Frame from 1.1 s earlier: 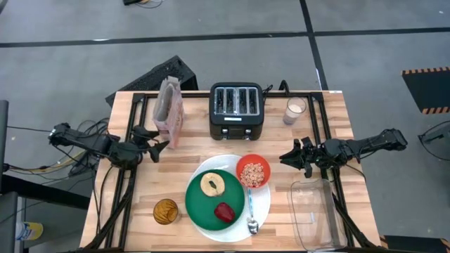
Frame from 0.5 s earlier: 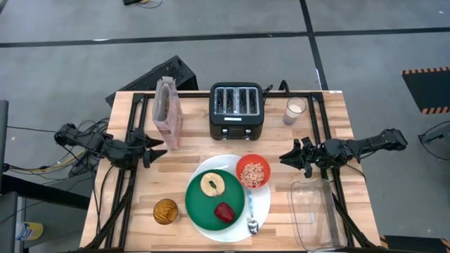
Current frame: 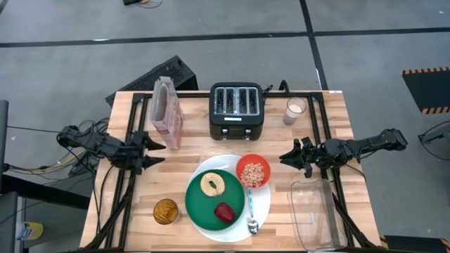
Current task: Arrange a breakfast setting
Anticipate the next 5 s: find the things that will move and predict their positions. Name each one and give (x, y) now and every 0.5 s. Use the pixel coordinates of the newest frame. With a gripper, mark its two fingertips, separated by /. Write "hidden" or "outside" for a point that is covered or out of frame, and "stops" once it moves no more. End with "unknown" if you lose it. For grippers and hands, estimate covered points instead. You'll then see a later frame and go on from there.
robot's left gripper: (166, 148)/(165, 159) (172, 148)/(172, 162) (174, 150)/(173, 165) (175, 157)/(172, 171) (175, 155)/(172, 170) stops

